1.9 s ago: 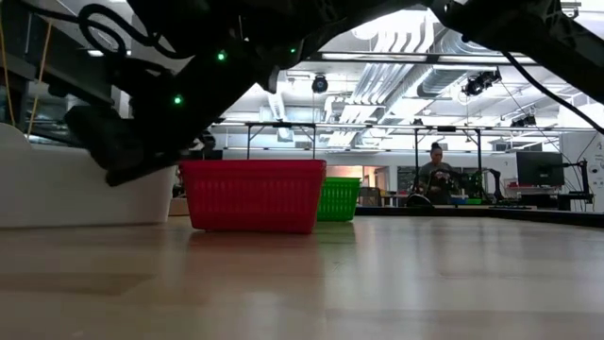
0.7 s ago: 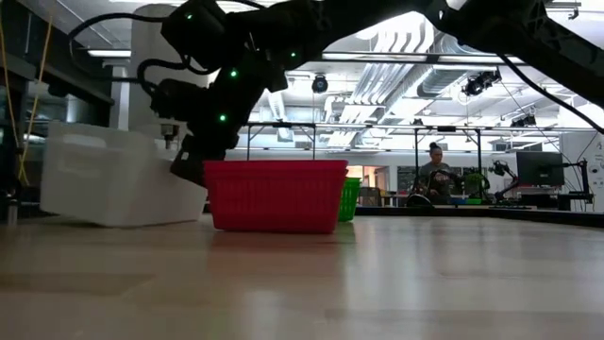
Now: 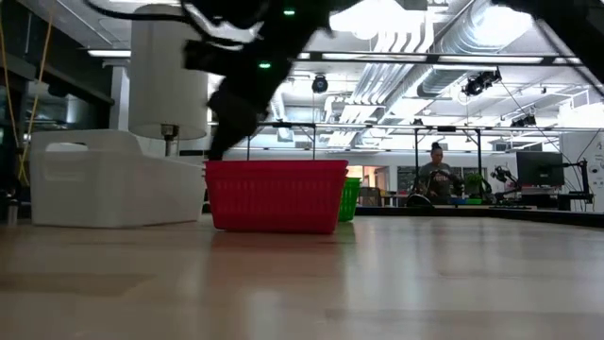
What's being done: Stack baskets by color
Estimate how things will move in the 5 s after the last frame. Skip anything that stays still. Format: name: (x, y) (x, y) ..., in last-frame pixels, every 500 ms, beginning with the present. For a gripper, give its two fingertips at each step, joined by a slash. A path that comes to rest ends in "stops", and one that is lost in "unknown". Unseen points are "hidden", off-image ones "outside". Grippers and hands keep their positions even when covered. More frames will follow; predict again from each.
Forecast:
white plastic basket: (117, 182) (117, 182) (117, 182) (116, 182) (104, 183) stops
white plastic basket: hidden (146, 0) (120, 45) (96, 81) (87, 82) (88, 84) (93, 93) (104, 125) (110, 145) stops
robot's left gripper: outside outside (168, 36)/(168, 36) (165, 58)/(165, 58) (161, 71)/(161, 71) (163, 70)/(163, 70) (165, 71)/(165, 71) (177, 93)/(175, 92) (191, 97)/(178, 92) (179, 51)/(164, 40) (163, 90)/(160, 84)
robot's right gripper: (207, 154)/(207, 154) (318, 80)/(318, 80) (338, 76)/(338, 76) (336, 76)/(336, 76) (336, 77)/(336, 77) (336, 77)/(336, 77) (336, 77)/(336, 77) (336, 79)/(336, 79) (337, 84)/(337, 84) stops

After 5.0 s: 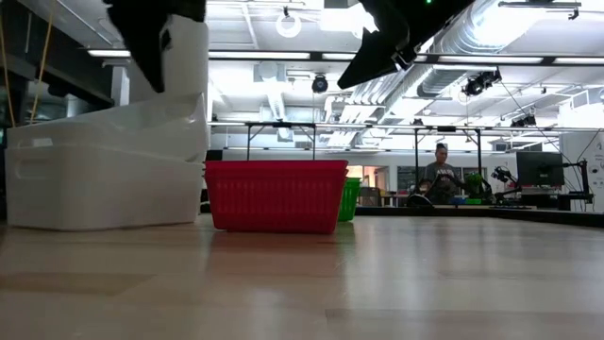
white plastic basket: (104, 183) (115, 184) (127, 184) (139, 184) (139, 184) (131, 184) (122, 185) (115, 185) stops
white plastic basket: (110, 145) (125, 138) (140, 130) (155, 123) (132, 110) (124, 126) (120, 150) (117, 168) stops
robot's left gripper: (163, 90)/(160, 84) (165, 122)/(172, 117) (167, 135)/(171, 133) (172, 112)/(172, 112) (151, 80)/(151, 80) (128, 115)/(128, 115) (130, 125)/(129, 125) (182, 65)/(182, 60) outside outside (146, 22)/(146, 22)

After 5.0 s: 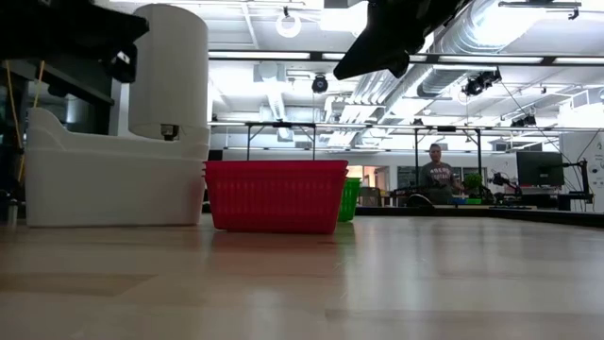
robot's left gripper: (146, 22)/(146, 22) (131, 43)/(131, 43) (130, 50)/(130, 50) (132, 57)/(132, 57) (131, 55)/(131, 55) (108, 41)/(108, 41) (119, 49)/(119, 49) (119, 49)/(119, 49) (106, 42)/(106, 42) stops
robot's right gripper: (335, 76)/(335, 76) (348, 64)/(348, 64) (413, 68)/(413, 68) (451, 95)/(451, 95) (481, 79)/(481, 79) (482, 91)/(482, 91) (480, 109)/(480, 109) (479, 109)/(479, 109) (472, 67)/(472, 67) (470, 78)/(470, 78) (470, 78)/(470, 78)

